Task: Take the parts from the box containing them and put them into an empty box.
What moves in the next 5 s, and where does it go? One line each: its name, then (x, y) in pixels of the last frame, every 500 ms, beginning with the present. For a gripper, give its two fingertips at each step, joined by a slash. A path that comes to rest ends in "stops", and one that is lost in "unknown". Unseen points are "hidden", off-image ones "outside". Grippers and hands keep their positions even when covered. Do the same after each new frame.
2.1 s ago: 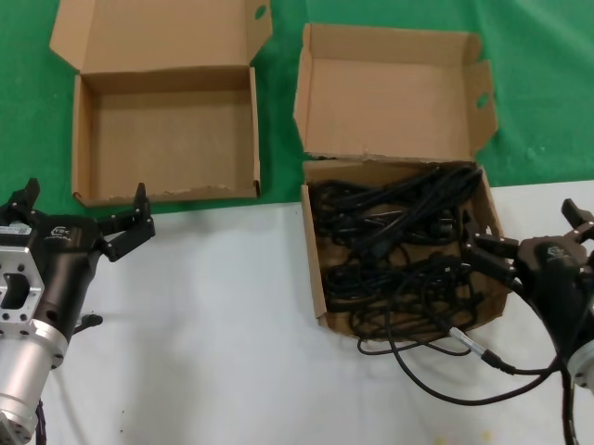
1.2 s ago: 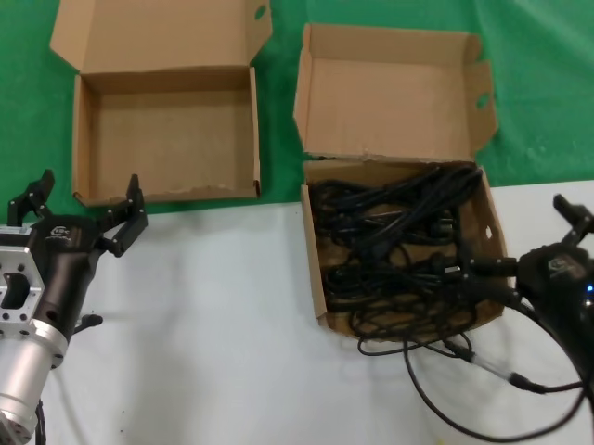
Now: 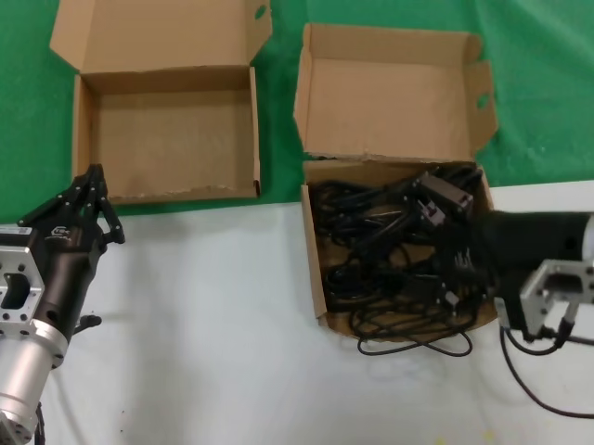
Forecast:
bundled black power cord: (419, 212) (417, 212) (416, 211) (404, 193) (377, 150) (351, 108) (215, 54) (163, 83) (150, 191) (138, 190) (138, 190)
robot's right gripper: (408, 293)/(378, 208) (400, 261)/(370, 196) (389, 242)/(371, 203) (382, 227)/(375, 212) (381, 203)/(378, 192) (328, 124)/(326, 112) (194, 70)/(190, 57) (142, 83)/(136, 68) (198, 71)/(189, 32) (297, 66)/outside (364, 114)/(394, 1)

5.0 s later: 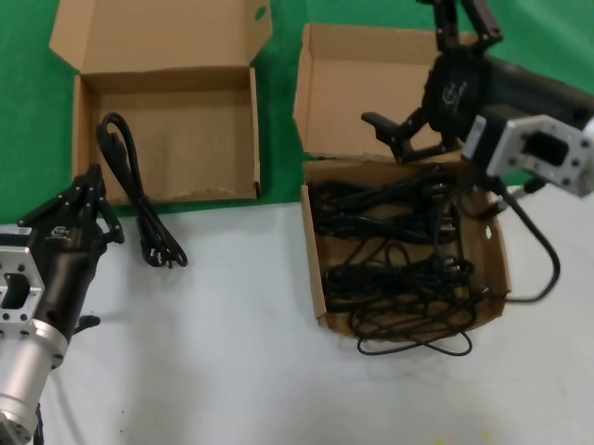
robot's left gripper: (92, 166)/(98, 167) (89, 166)/(100, 167) (76, 169)/(108, 170) (56, 174)/(120, 176) (35, 182)/(131, 185) (28, 186)/(132, 189) stops
robot's right gripper: (364, 114)/(394, 1) (369, 127)/(414, 7) (372, 132)/(440, 24) (387, 140)/(472, 53) (410, 157)/(505, 96) (440, 184)/(537, 151) (461, 210)/(557, 194) stops

